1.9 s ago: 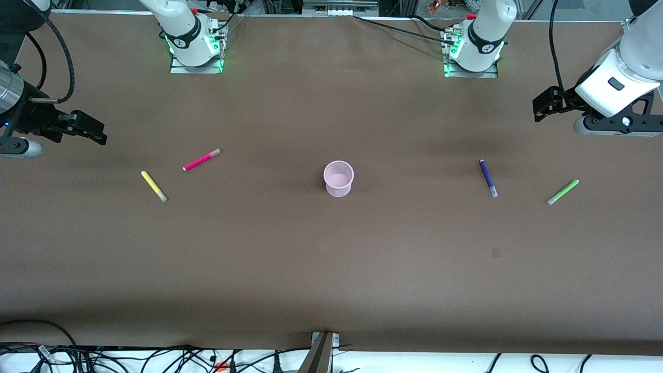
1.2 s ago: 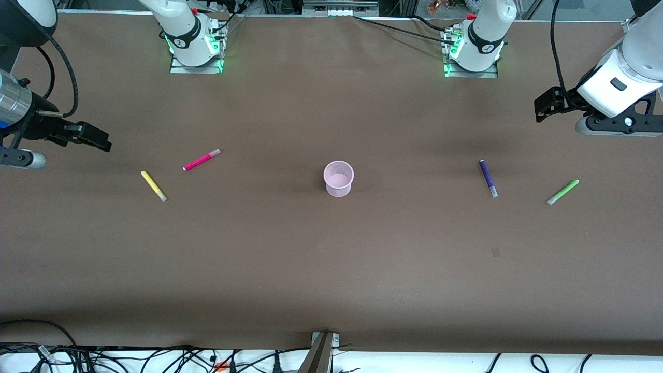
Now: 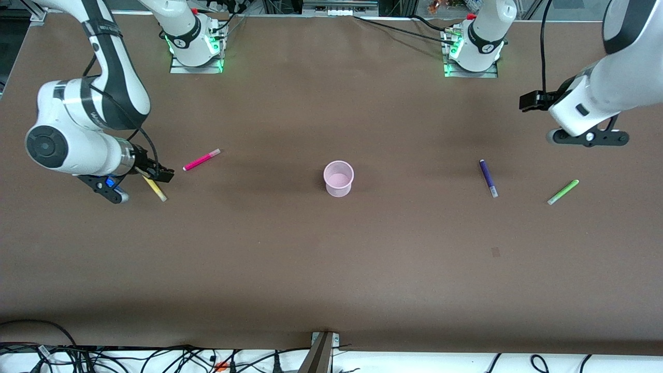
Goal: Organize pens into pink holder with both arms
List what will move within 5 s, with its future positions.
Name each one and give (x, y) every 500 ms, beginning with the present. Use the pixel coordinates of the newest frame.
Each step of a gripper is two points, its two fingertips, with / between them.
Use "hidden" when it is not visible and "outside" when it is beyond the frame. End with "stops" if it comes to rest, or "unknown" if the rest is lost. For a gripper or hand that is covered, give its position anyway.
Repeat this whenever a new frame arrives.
pink pen: (202, 160) (202, 160) (202, 160) (202, 160) (203, 160) (204, 158) (213, 145) (258, 163) (302, 169) (320, 175) (321, 175)
purple pen: (488, 178) (488, 178) (488, 178) (488, 178) (488, 178) (488, 178) (488, 178) (487, 179) (490, 179) (503, 175) (512, 165)
robot's left gripper: (524, 107)/(565, 108) (502, 131)/(536, 130) (483, 150)/(514, 148) (473, 152)/(501, 149) (469, 162)/(496, 159) (473, 165)/(493, 162) (475, 169)/(490, 167) (479, 168)/(484, 168) (482, 168)/(487, 167) (498, 163)/(504, 162) (505, 153)/(511, 152)
robot's right gripper: (146, 154)/(171, 172) (168, 158)/(186, 177) (178, 152)/(194, 171) (184, 156)/(198, 174) (190, 166)/(194, 171) (191, 166)/(194, 169) (196, 153)/(200, 158) (244, 168)/(246, 173) (288, 175)/(291, 180) (308, 177)/(310, 182) (311, 178)/(313, 183)

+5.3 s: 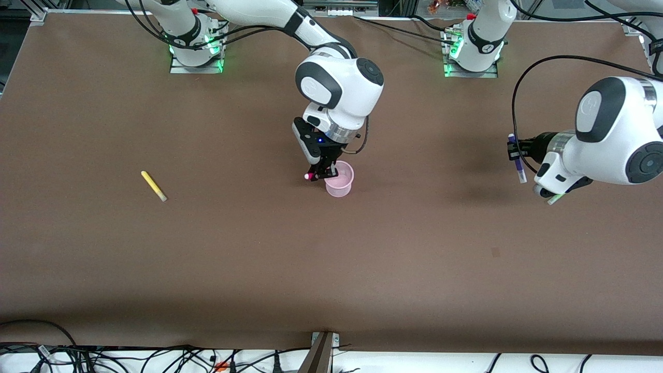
pink pen: (322, 175) (324, 175) (324, 176) (331, 180) (335, 181) stops
purple pen: (517, 159) (523, 139) (504, 130) (494, 135) (464, 142) (419, 150) (377, 158) (348, 164) (337, 165) (336, 170) (336, 173)
robot's left gripper: (509, 144)/(515, 142) (515, 125)/(521, 122) (498, 114)/(503, 111) (488, 126)/(492, 122) (478, 129)/(482, 124) (435, 142)/(438, 136) (366, 154)/(369, 149) (342, 158)/(344, 152) (327, 159)/(330, 154) (327, 164)/(334, 151) (369, 163)/(388, 141)
robot's right gripper: (311, 175)/(313, 180) (313, 175)/(315, 179) (312, 177)/(315, 181) (310, 175)/(316, 185) (282, 160)/(300, 186) (154, 152)/(187, 172) (88, 150)/(126, 155) (100, 150)/(135, 154) (88, 151)/(125, 156) stops

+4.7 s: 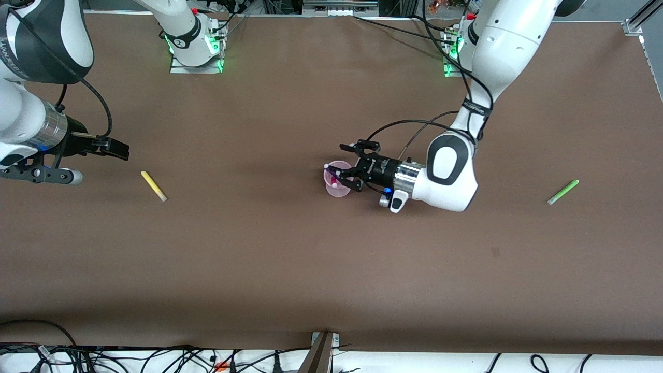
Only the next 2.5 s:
robot's left gripper: (330, 166)/(340, 147) (390, 163)/(413, 144) (442, 172)/(474, 165) (510, 169)/(550, 172) (550, 156)/(592, 157) (545, 143)/(587, 144)

